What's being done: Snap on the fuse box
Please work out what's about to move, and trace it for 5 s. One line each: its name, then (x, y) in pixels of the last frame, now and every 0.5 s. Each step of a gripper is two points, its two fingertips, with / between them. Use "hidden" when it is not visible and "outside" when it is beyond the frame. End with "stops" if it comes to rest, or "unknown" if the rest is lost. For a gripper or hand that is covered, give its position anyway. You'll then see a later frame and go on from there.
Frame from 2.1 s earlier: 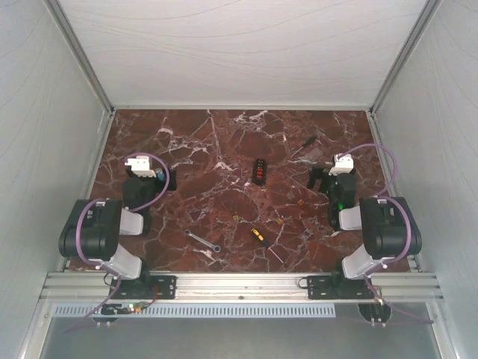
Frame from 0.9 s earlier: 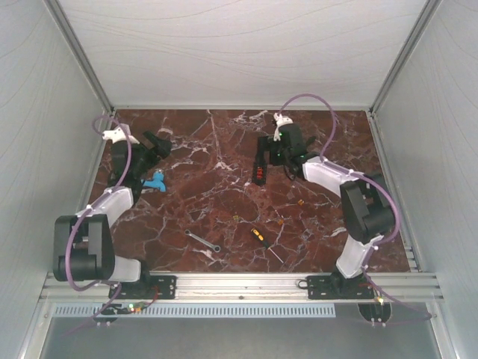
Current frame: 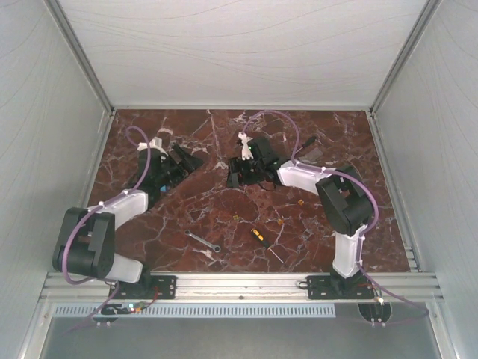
black fuse box: (252, 174) (248, 174) (246, 175) (241, 185) (239, 192) (238, 194) (238, 194) hidden hidden hidden hidden
robot's left gripper: (189, 174)/(202, 161) (207, 181)/(220, 169) (225, 181)/(236, 173) (232, 184)/(240, 178) (230, 201)/(239, 194) (225, 199)/(237, 191) (199, 198)/(217, 188) (185, 209)/(205, 198) (175, 213)/(195, 200) stops
robot's right gripper: (228, 184)/(244, 180) (254, 150)/(268, 150) (248, 167)/(257, 167) (246, 177)/(253, 177) (242, 187)/(250, 187) (241, 187)/(253, 185) (237, 198)/(251, 190) (233, 214)/(246, 209) (231, 213)/(242, 210) (232, 216)/(240, 214) (232, 217)/(238, 215)

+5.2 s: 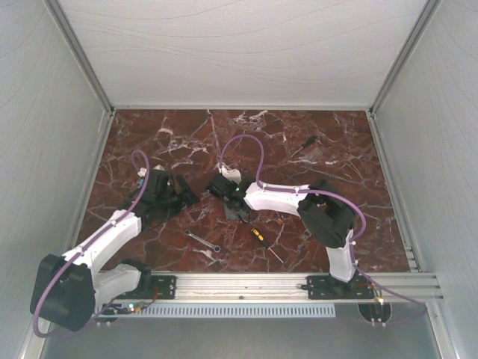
small yellow fuse: hidden hidden hidden hidden hidden hidden (231, 188) (230, 190) (234, 196) (236, 199) (237, 200)
robot's left gripper: (179, 213)/(198, 199) (192, 214)/(208, 203) (216, 206)/(225, 203) (231, 198)/(235, 198) (235, 194)/(238, 195) (236, 193)/(236, 193) (232, 191)/(233, 191) (229, 193)/(229, 193) (233, 198)/(233, 198) stops
robot's right gripper: (233, 217)/(238, 215) (236, 216)/(240, 215) (238, 191)/(243, 191) (238, 189)/(243, 190) (236, 190)/(240, 191) (236, 191)/(239, 192) (246, 174)/(258, 176) (251, 179)/(261, 171) (245, 193)/(247, 184) (237, 197)/(238, 192) (235, 197)/(235, 195)

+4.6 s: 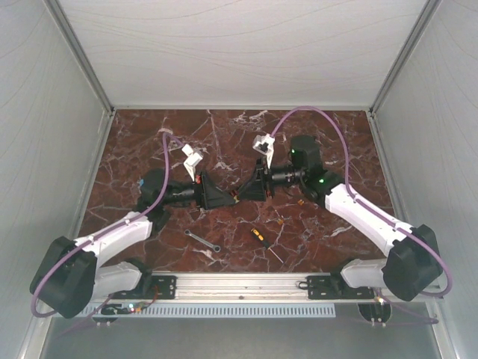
black fuse box: (238, 194) (238, 194) (238, 194) (238, 194) (238, 194) (238, 194) (237, 205) (232, 218) stops
small yellow fuse: (236, 199) (237, 200) (237, 200) (238, 201) (253, 187) hidden hidden hidden hidden hidden hidden
robot's left gripper: (235, 200)/(235, 200) (236, 200)/(236, 200) (236, 200)/(236, 200) (235, 198)/(236, 199) (235, 183)/(242, 185) (240, 177)/(245, 177) (240, 196)/(243, 195) (234, 209)/(238, 207) (224, 207)/(230, 205) (223, 215)/(228, 212) (221, 215)/(227, 211)
robot's right gripper: (237, 197)/(237, 193) (235, 197)/(235, 195) (236, 197)/(236, 196) (236, 197)/(236, 196) (255, 183)/(255, 182) (263, 181)/(264, 181) (263, 182)/(264, 182) (255, 196)/(256, 195) (242, 205)/(243, 205) (239, 208)/(240, 208) (238, 209)/(239, 208)

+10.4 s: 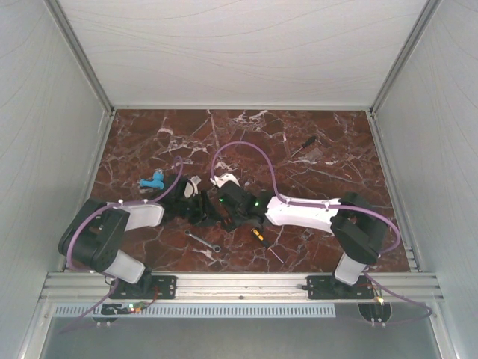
black fuse box: (233, 220) (234, 219) (236, 219) (240, 216) stops
robot's left gripper: (217, 223)/(223, 220) (213, 229)/(221, 225) (218, 233)/(227, 231) (223, 223)/(232, 222) (224, 217)/(232, 215) stops
robot's right gripper: (236, 215)/(241, 211) (241, 203)/(249, 200) (247, 206)/(256, 202) (247, 204)/(254, 201) (241, 203)/(247, 201) (241, 204)/(246, 203) stops

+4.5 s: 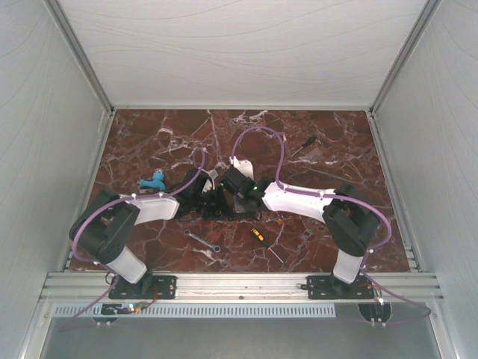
robot's left gripper: (225, 218)/(233, 216) (225, 218)/(233, 216) (226, 218)/(233, 216) (226, 218)/(233, 216) (227, 217)/(233, 216) (228, 217)/(233, 216) (228, 217)/(233, 216) (230, 220)/(234, 218) (230, 226)/(237, 223) (224, 225)/(232, 221) (225, 225)/(234, 221)
robot's right gripper: (241, 206)/(243, 205) (243, 205)/(245, 205) (243, 206)/(244, 206) (243, 208)/(244, 207) (246, 208)/(247, 208) (245, 209)/(247, 209) (244, 211)/(246, 210) (246, 210)/(249, 210) (248, 208)/(256, 207) (247, 212)/(251, 212) (247, 213)/(248, 213)

